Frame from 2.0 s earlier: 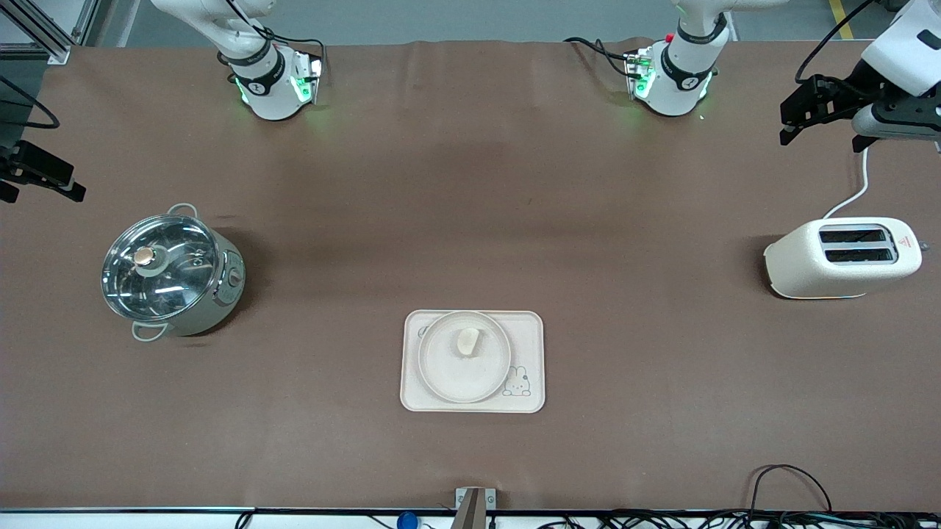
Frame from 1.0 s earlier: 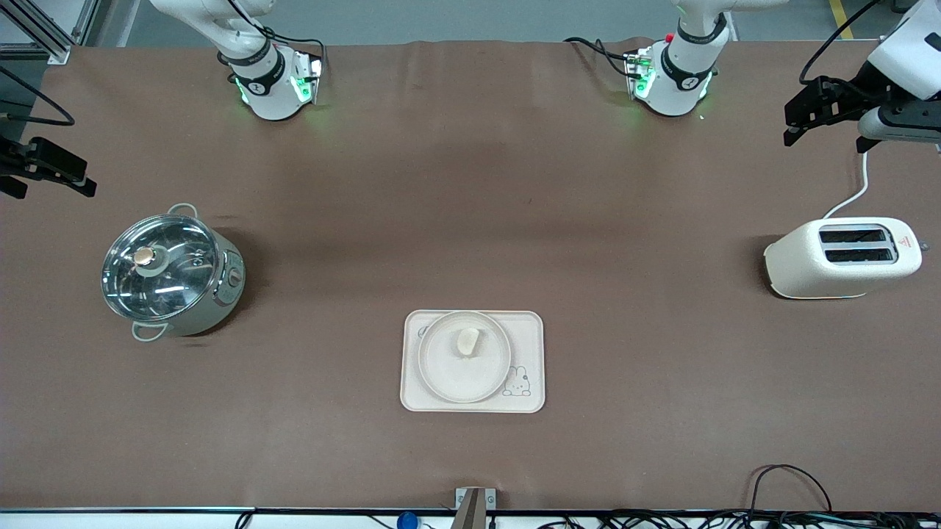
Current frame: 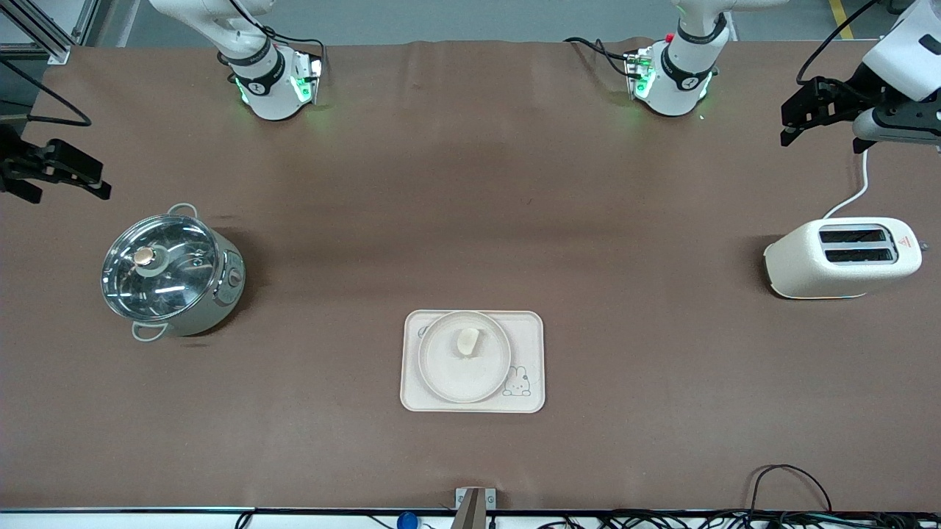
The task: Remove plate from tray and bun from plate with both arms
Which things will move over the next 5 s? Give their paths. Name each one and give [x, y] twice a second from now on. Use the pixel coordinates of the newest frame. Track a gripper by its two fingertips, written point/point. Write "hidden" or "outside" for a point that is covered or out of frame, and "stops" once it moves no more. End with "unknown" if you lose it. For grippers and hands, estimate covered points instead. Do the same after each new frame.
round cream plate: [465, 356] [465, 356] [465, 356] [465, 356] [465, 356] [465, 356] [465, 356] [466, 357] [468, 360] [474, 357] [478, 325]
small white bun: [468, 341] [468, 341] [468, 341] [468, 341] [468, 341] [468, 341] [468, 341] [469, 342] [471, 345] [477, 342] [481, 309]
robot's right gripper: [46, 198]/[110, 194] [191, 246]/[242, 247] [306, 300]/[349, 308] [368, 324]/[404, 336] [403, 338]/[425, 345] [410, 341]/[425, 346] [415, 341]/[428, 345] [420, 343]/[428, 346] [424, 346]/[425, 346] [431, 346]/[432, 346] [432, 314]/[433, 315]

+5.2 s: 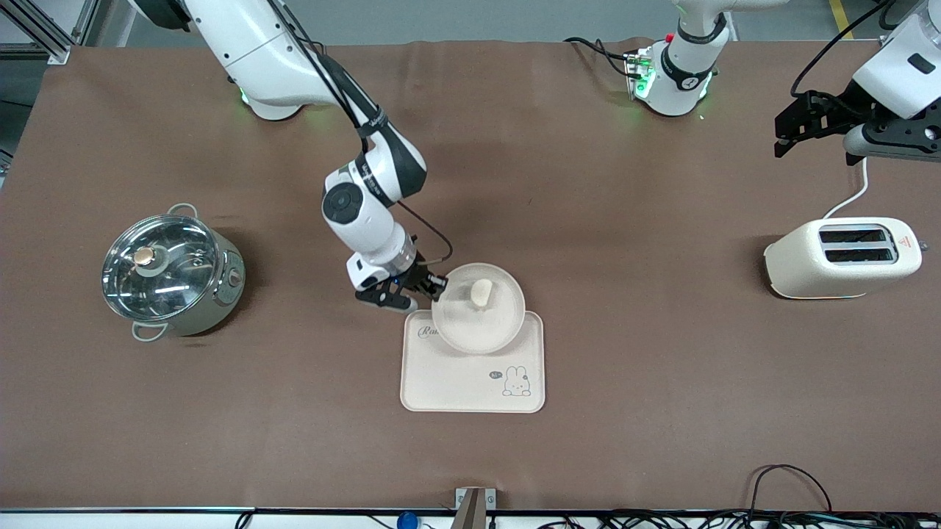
round cream plate: [478, 309] [478, 276] [473, 266] [473, 261] stops
small white bun: [481, 292] [481, 260] [475, 251] hidden hidden hidden hidden hidden hidden hidden [652, 337]
robot's left gripper: [779, 152]/[845, 159] [743, 169]/[805, 181] [622, 227]/[675, 234] [518, 241]/[564, 238] [473, 242]/[512, 231] [461, 237]/[497, 226] [460, 244]/[490, 237] [470, 244]/[481, 241] [496, 273]/[500, 272] [598, 333]/[603, 331] [648, 344]/[654, 342]
robot's right gripper: [435, 296]/[436, 296] [438, 270]/[439, 270] [432, 258]/[433, 258] [427, 248]/[438, 249] [396, 236]/[431, 239] [288, 239]/[327, 241] [177, 225]/[223, 225] [94, 198]/[149, 195] [55, 167]/[117, 164] [60, 164]/[124, 160] [49, 163]/[112, 161]

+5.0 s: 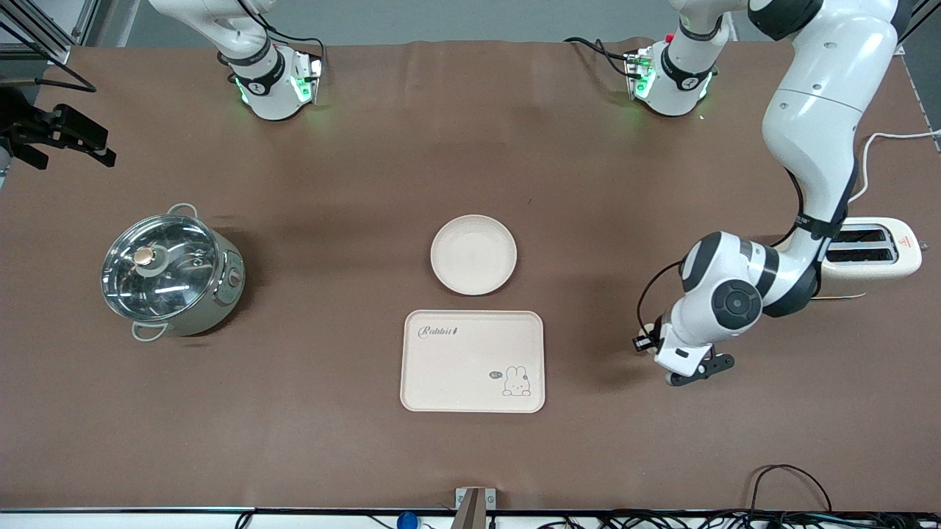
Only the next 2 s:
robot's left gripper: [645, 344]/[652, 341] [648, 346]/[670, 338] [657, 348]/[699, 333] [697, 271]/[754, 257] [717, 183]/[783, 179]

